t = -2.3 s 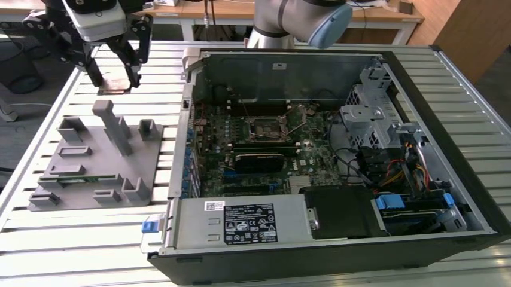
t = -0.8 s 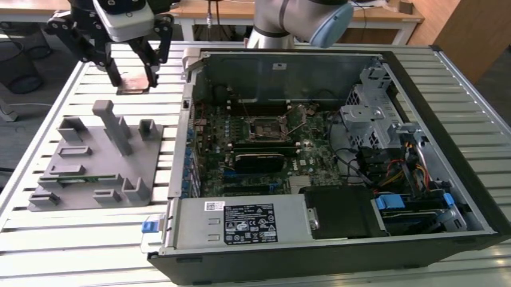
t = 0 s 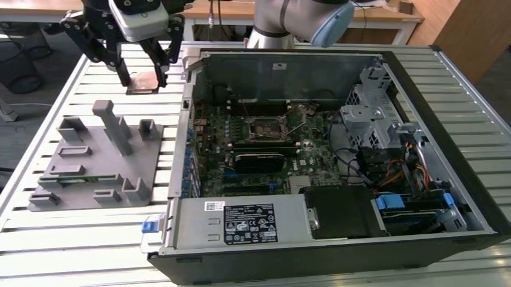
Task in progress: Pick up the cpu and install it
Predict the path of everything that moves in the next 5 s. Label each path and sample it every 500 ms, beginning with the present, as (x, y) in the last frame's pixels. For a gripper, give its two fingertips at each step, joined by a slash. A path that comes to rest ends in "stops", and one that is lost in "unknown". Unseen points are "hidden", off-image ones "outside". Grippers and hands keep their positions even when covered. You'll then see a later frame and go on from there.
square silver CPU chip: (143, 83) (149, 83) (155, 83) (161, 83) (166, 83) (171, 83) (176, 83) (180, 83) (183, 83) (188, 83) (194, 83)
gripper: (161, 89)/(130, 89) (166, 89)/(136, 89) (172, 88)/(141, 88) (178, 88)/(147, 88) (182, 88)/(152, 88) (187, 88)/(157, 88) (193, 88)/(162, 88) (196, 88)/(166, 88) (199, 88)/(169, 88) (204, 88)/(174, 88) (210, 88)/(180, 88)

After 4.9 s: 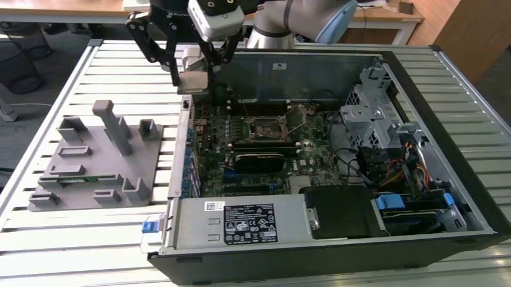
square silver CPU chip: (193, 83) (199, 82) (205, 82) (212, 81) (218, 80) (225, 79) (232, 77) (240, 76) (246, 75) (251, 75) (255, 75)
gripper: (209, 88)/(179, 88) (214, 88)/(185, 88) (220, 87)/(191, 87) (227, 86)/(198, 86) (233, 84)/(204, 84) (239, 83)/(211, 83) (245, 82)/(217, 82) (253, 81)/(225, 81) (259, 80)/(232, 80) (264, 80)/(236, 80) (268, 80)/(240, 80)

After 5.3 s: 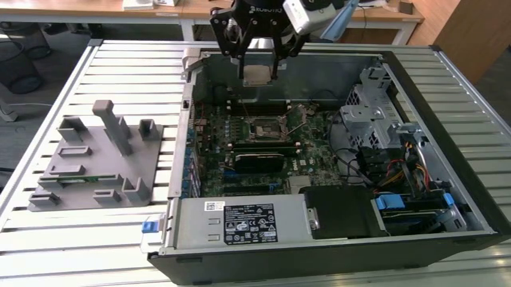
square silver CPU chip: (257, 75) (260, 75) (263, 77) (264, 77) (265, 78) (265, 79) (265, 80) (264, 81) stops
gripper: (269, 80)/(242, 80) (272, 80)/(245, 80) (275, 81)/(248, 80) (277, 82)/(251, 81) (278, 83)/(251, 81) (278, 84)/(252, 82) (278, 86)/(252, 82) (278, 88)/(253, 83) (278, 90)/(253, 83) stops

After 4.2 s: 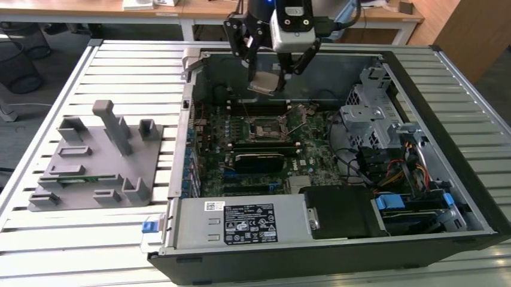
gripper: (278, 91)/(253, 84) (278, 93)/(254, 84) (278, 94)/(255, 85) (278, 96)/(256, 85) (277, 97)/(257, 85) (277, 98)/(258, 85) stops

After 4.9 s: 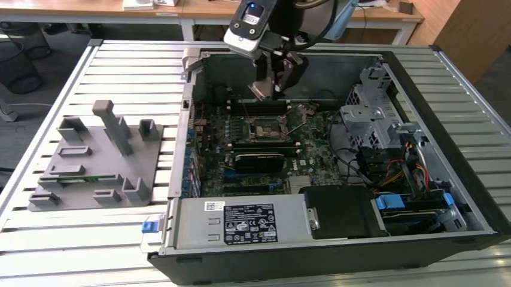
gripper: (275, 101)/(261, 86) (274, 101)/(262, 85) (274, 101)/(262, 85) (273, 101)/(263, 85) (273, 102)/(263, 86) (272, 103)/(263, 87) (271, 105)/(263, 89) (271, 107)/(263, 91) (270, 109)/(263, 93) stops

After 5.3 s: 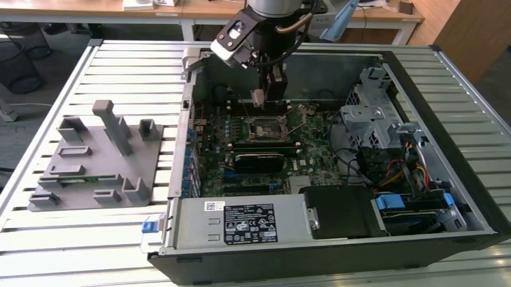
gripper: (269, 111)/(264, 95) (267, 112)/(263, 96) (267, 114)/(263, 97) (267, 115)/(263, 99) (266, 117)/(263, 100) (267, 118)/(263, 102) stops

